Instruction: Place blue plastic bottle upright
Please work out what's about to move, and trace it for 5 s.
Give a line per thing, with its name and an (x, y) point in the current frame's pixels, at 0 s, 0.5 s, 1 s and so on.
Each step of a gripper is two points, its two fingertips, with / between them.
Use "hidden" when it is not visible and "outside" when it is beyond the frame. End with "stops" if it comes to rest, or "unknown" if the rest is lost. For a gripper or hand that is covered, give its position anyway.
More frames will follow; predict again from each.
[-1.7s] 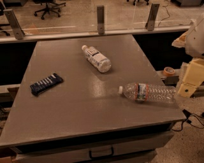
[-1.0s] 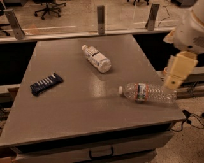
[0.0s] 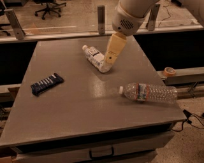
plastic bottle with blue and white label: (97, 59) (97, 59) (97, 59) (97, 59) (97, 59) (98, 58) (101, 55) (109, 45) (114, 40) (118, 37) (126, 31)
robot gripper with yellow fingers: (105, 68)/(110, 60) (95, 64)/(105, 54) (86, 59)/(101, 49) (79, 57)/(99, 46) (78, 59)/(104, 49) (82, 58)/(103, 50) (90, 53)/(100, 47) (97, 43)/(106, 38) (102, 38)/(110, 33) (106, 35)/(114, 30) (114, 27)/(121, 23)

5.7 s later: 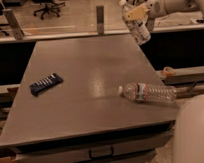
plastic bottle with blue and white label: (135, 23) (136, 25) (137, 27) (135, 31) (132, 29) (130, 29) (129, 29) (131, 32) (133, 35) (134, 37) (134, 40)
robot gripper with yellow fingers: (124, 18)/(131, 14) (126, 19)/(132, 15) (127, 20)/(133, 17) (128, 24)/(132, 21) (127, 22)/(132, 19) (125, 23)/(130, 20) (125, 23)/(130, 20) (128, 27)/(133, 23) (130, 31)/(135, 26) (132, 34)/(137, 29) (132, 37)/(138, 31)

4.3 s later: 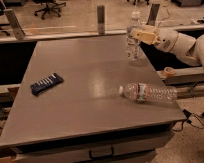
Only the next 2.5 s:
plastic bottle with blue and white label: (134, 36) (134, 39) (134, 43) (134, 44) stops
robot gripper with yellow fingers: (131, 33)/(136, 28) (132, 36)/(138, 30) (133, 39)/(139, 34) (135, 44)/(140, 36) (141, 51)/(143, 32) (151, 43)/(166, 18)

